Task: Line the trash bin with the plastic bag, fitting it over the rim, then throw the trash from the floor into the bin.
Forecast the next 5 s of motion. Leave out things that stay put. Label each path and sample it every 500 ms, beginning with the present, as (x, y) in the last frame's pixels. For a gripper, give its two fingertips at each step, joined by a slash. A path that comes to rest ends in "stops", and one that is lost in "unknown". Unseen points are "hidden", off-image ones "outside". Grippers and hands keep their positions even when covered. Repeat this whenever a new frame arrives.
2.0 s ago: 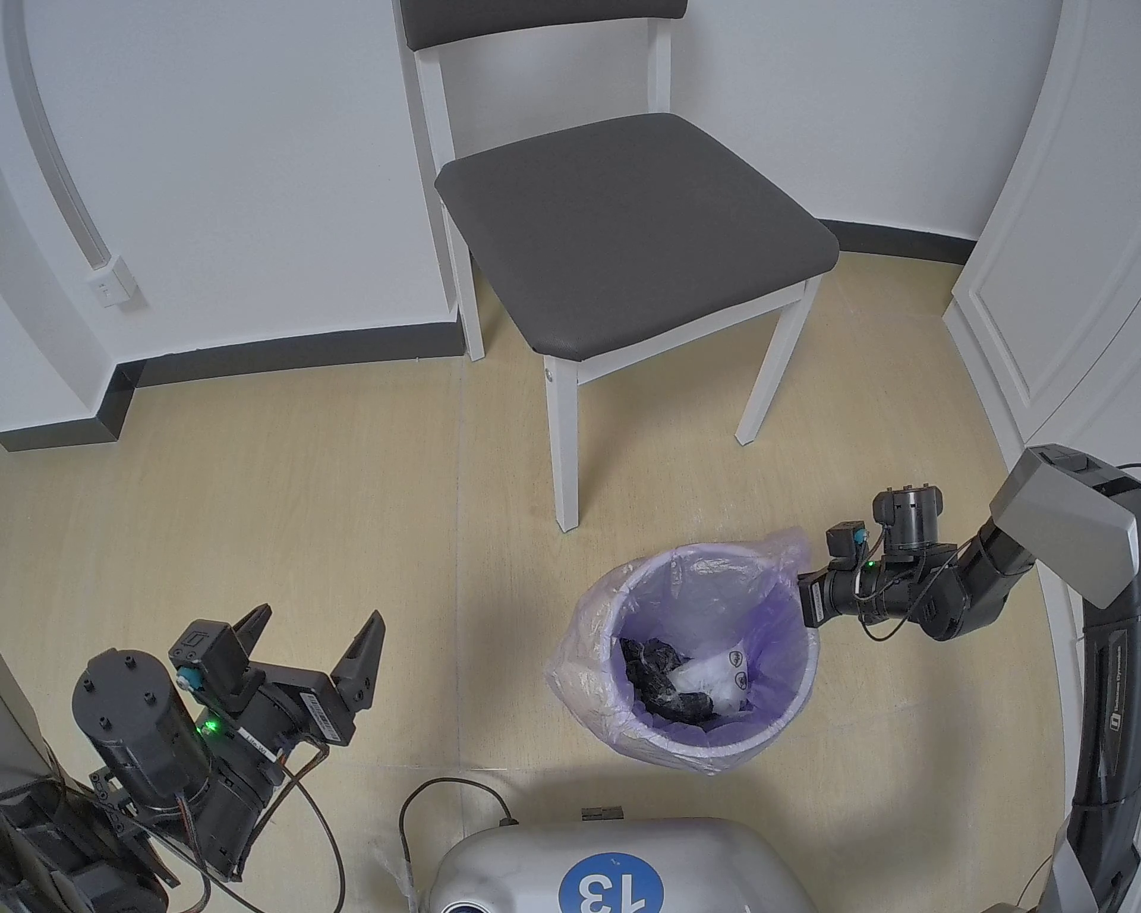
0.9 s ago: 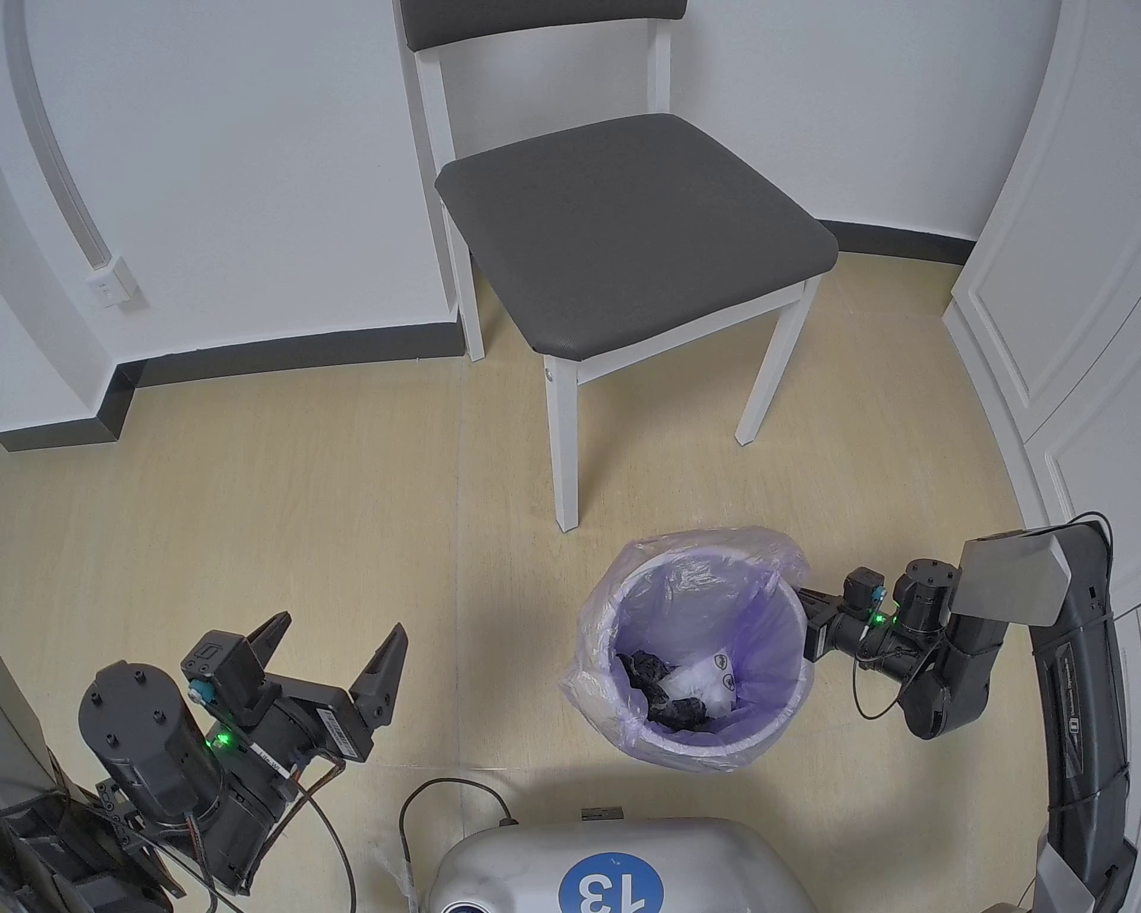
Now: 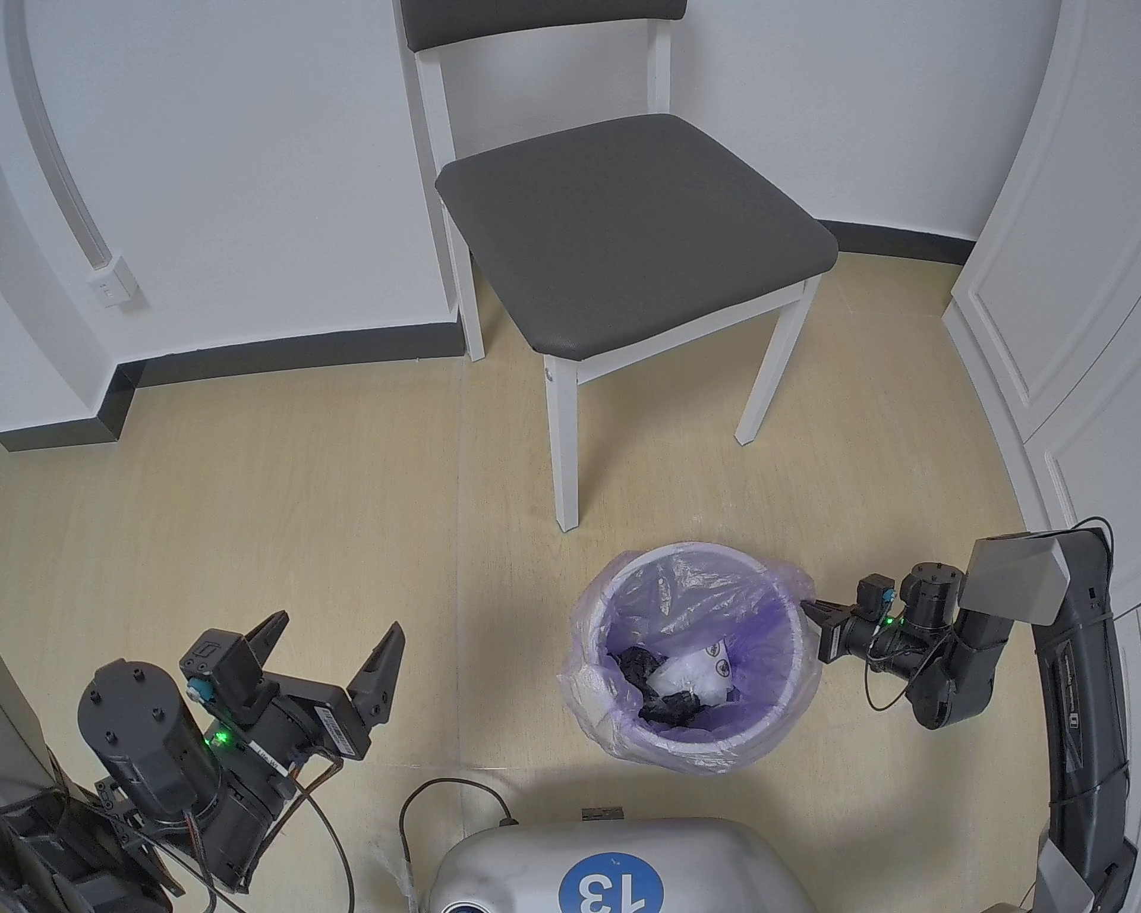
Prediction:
robot's right gripper: (802, 604)/(804, 603) (791, 625)/(793, 624) (783, 610)/(785, 609) (787, 588)/(789, 587) (785, 610)/(815, 597) (800, 595)/(849, 574) (831, 574)/(880, 559) (832, 601)/(875, 590) (846, 599)/(889, 586) (858, 596)/(904, 587) (857, 596)/(906, 587)

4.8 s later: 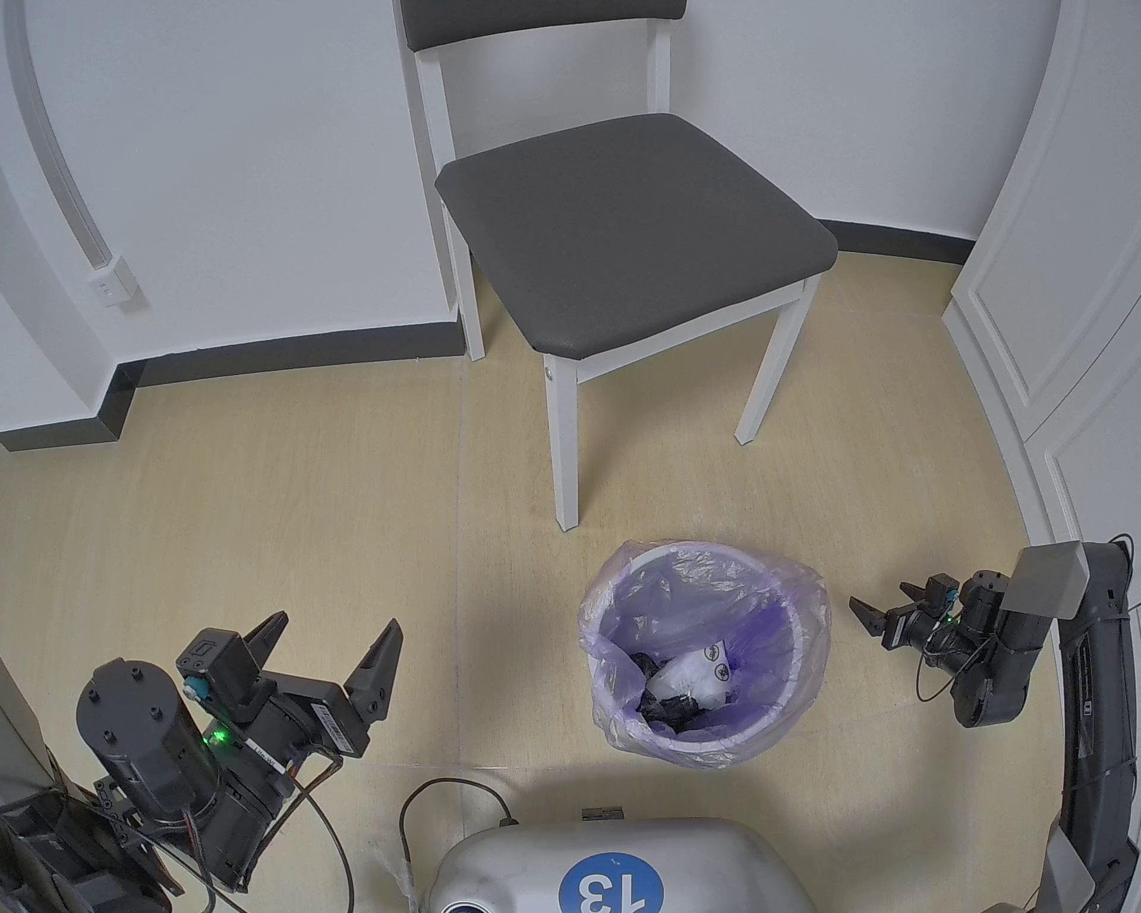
purple trash bin: (697, 653) (658, 649) (580, 652) (548, 647) (547, 644) (558, 638) (576, 628) (606, 616) (629, 608) stops
translucent purple plastic bag: (702, 653) (667, 649) (592, 652) (561, 647) (560, 644) (571, 639) (590, 631) (620, 619) (644, 610) stops
crumpled black plastic trash: (660, 695) (629, 694) (561, 699) (535, 695) (537, 692) (544, 685) (557, 675) (576, 660) (590, 649) stops
white printed wrapper: (693, 678) (663, 674) (598, 674) (572, 669) (572, 665) (581, 661) (595, 655) (619, 648) (636, 644) stops
robot's left gripper: (289, 622)/(398, 635) (292, 624)/(400, 638) (292, 634)/(396, 648) (285, 670)/(369, 690) (334, 666)/(410, 685) (372, 658)/(445, 678) (415, 631)/(486, 651) (437, 595)/(508, 613) (439, 589)/(509, 605) (361, 592)/(434, 605) (343, 553)/(423, 568)
robot's right gripper: (857, 596)/(905, 586) (857, 595)/(906, 588) (856, 595)/(905, 582) (856, 589)/(899, 566) (833, 547)/(877, 518) (819, 507)/(864, 472) (821, 508)/(866, 473) (818, 510)/(862, 475) (813, 521)/(859, 487) (790, 518)/(843, 487) (820, 515)/(874, 479)

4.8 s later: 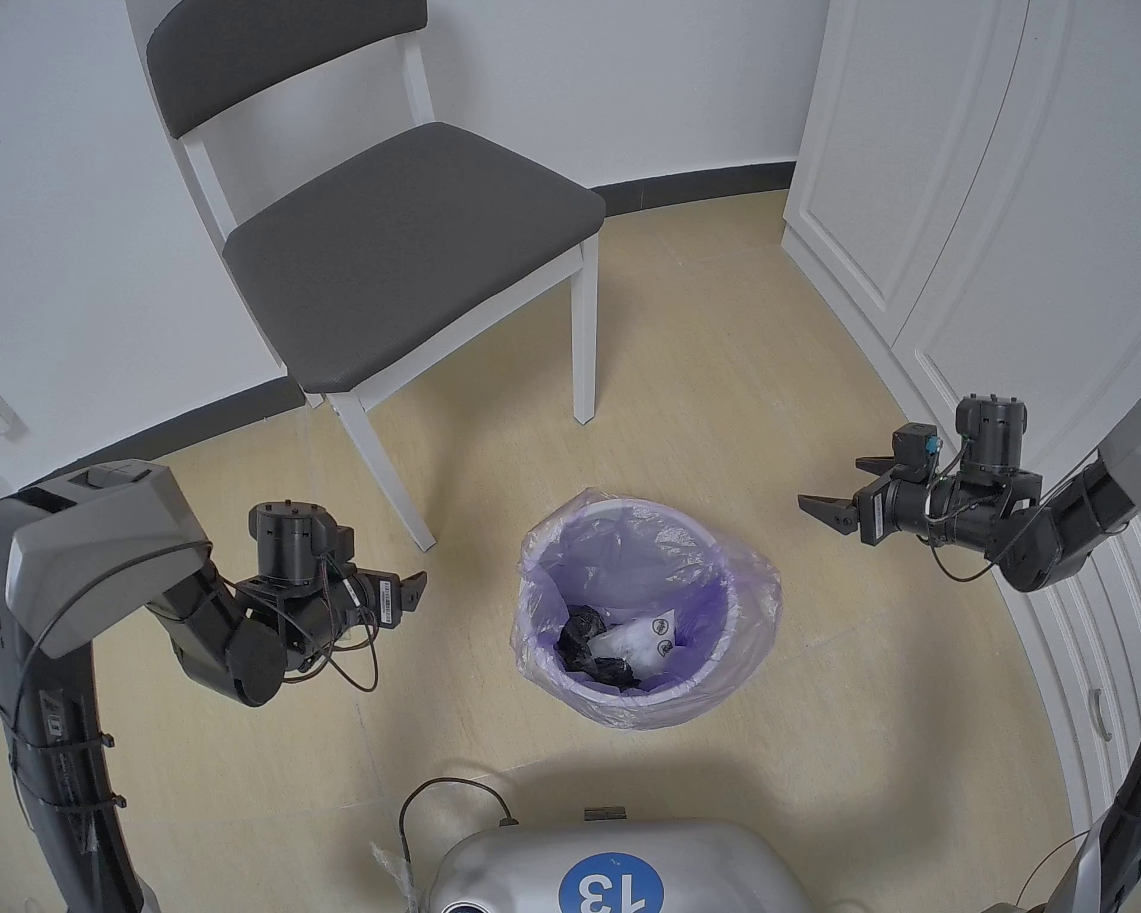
crumpled black plastic trash: (590, 649) (590, 649) (590, 649) (590, 649) (590, 649) (590, 649) (589, 647) (583, 638) (577, 629) (572, 620) (572, 619)
robot's left gripper: (346, 564)/(423, 578) (344, 547)/(428, 565) (382, 553)/(471, 573) (487, 591)/(576, 621) (479, 573)/(562, 597) (519, 582)/(547, 591) (517, 582)/(522, 583) (468, 591)/(471, 592) (495, 604)/(498, 604) (497, 602)/(500, 602) (489, 595)/(492, 596)
robot's right gripper: (804, 500)/(859, 466) (857, 527)/(907, 493) (880, 543)/(931, 505) (894, 548)/(949, 507) (900, 540)/(955, 499) (904, 533)/(959, 494) (909, 532)/(963, 493) (906, 539)/(961, 499) (890, 558)/(946, 520) (857, 573)/(915, 535) (815, 589)/(873, 550)

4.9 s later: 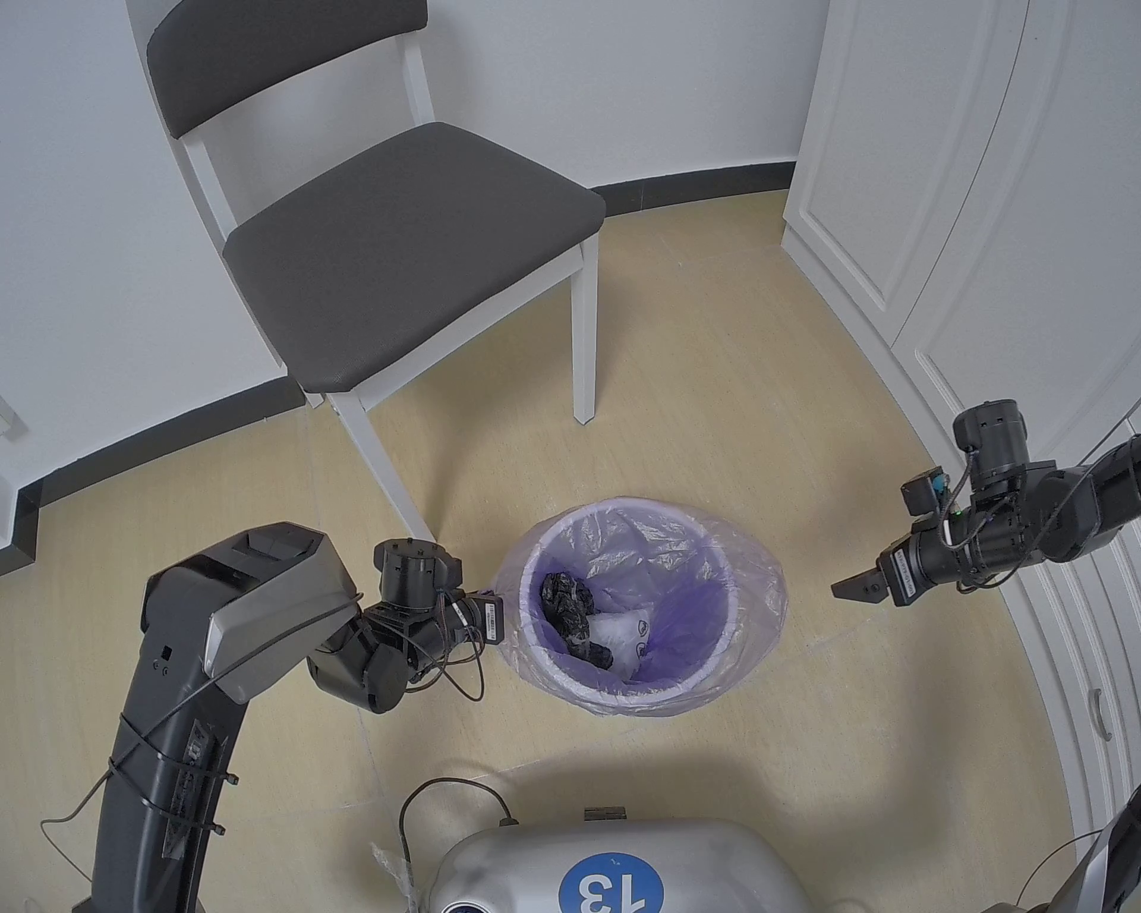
translucent purple plastic bag: (640, 606) (631, 609) (622, 612) (615, 612) (610, 611) stops
robot's left gripper: (490, 597)/(493, 597) (487, 596)/(490, 596) (493, 603)/(497, 603) (444, 602)/(512, 615) (378, 591)/(448, 609) (347, 566)/(427, 591) (252, 495)/(349, 525) (94, 537)/(179, 576) outside outside outside
robot's right gripper: (830, 589)/(888, 550) (755, 595)/(813, 561) (716, 604)/(771, 573) (717, 624)/(771, 593) (743, 608)/(799, 577) (810, 578)/(872, 544) (918, 456)/(988, 439) (1107, 416)/outside outside outside outside

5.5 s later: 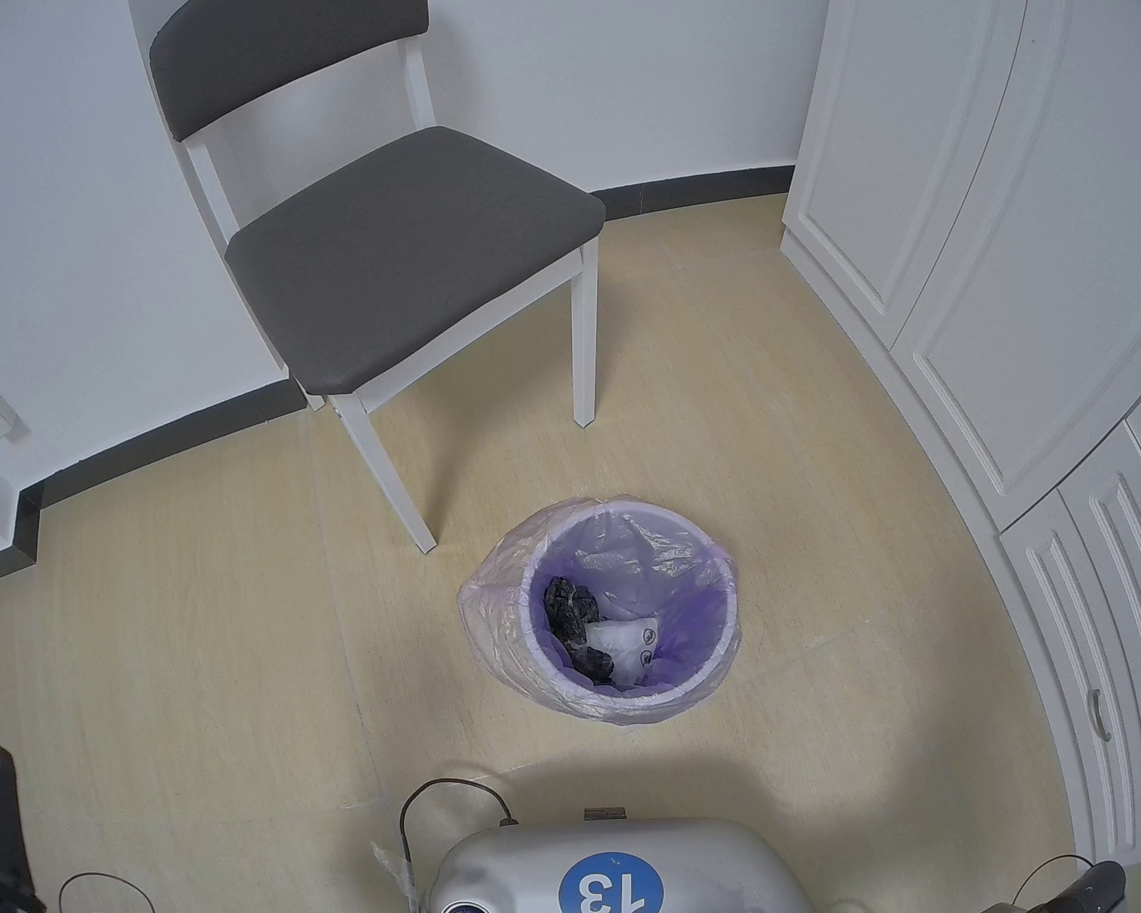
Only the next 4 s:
robot's left gripper: outside/(24, 756) (32, 754)/(98, 772) (67, 769)/(153, 818) (63, 767)/(144, 810) stops
robot's right gripper: outside outside outside outside (1079, 762)/outside (1082, 759)/outside stops

